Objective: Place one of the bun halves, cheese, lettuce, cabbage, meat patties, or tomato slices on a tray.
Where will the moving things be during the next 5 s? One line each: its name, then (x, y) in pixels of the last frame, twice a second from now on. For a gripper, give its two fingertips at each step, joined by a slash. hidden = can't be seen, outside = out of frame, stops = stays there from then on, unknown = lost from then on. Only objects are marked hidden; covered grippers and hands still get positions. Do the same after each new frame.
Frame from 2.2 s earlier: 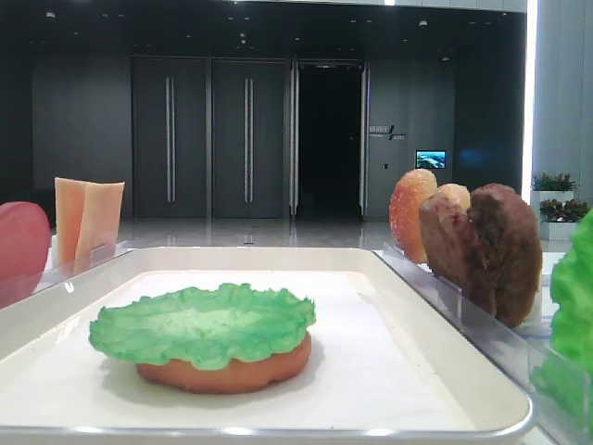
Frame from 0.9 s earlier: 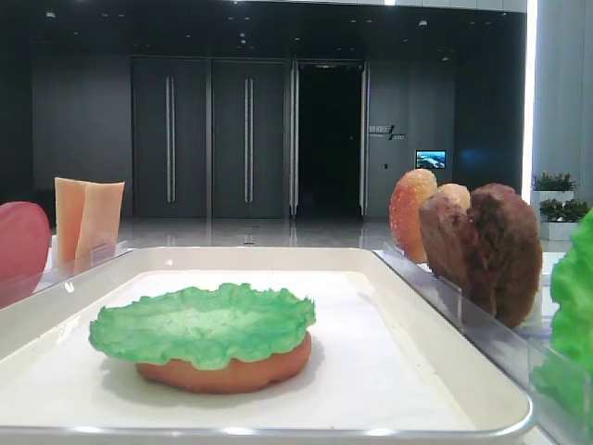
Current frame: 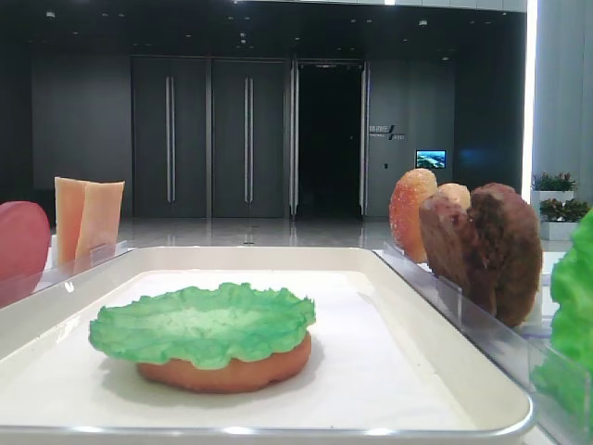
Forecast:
robot's left gripper: outside outside outside outside outside outside/(21, 130) outside/(48, 185) outside/(57, 216) (2, 234)/(60, 230) outside/(42, 248) outside

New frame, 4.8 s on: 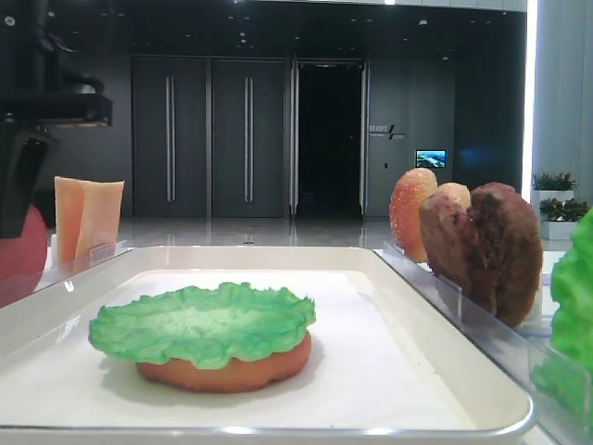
red tomato slice: (7, 255) (2, 254) (19, 214) (52, 169) (108, 166) (173, 185) (228, 205) (250, 226) (259, 250) (258, 257) (246, 260)
robot's left gripper: outside/(5, 250) outside (9, 204)/(17, 204) (30, 152)/(39, 152) (96, 149)/(105, 147) (155, 178)/(165, 174) (225, 185)/(234, 180) (256, 215)/(265, 210) (258, 225)/(268, 220) (259, 245)/(268, 240) (232, 259)/(277, 236)

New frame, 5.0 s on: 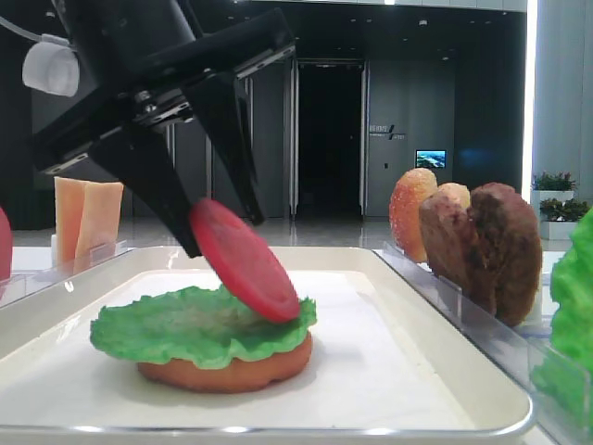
red tomato slice: (245, 261) (226, 282) (213, 311) stops
robot's left gripper: (228, 262)/(278, 235) (175, 281)/(257, 247) (116, 246)/(200, 220) (34, 142)/(114, 132) (67, 92)/(143, 79) (23, 101)/(93, 91) outside/(19, 102) outside outside outside outside

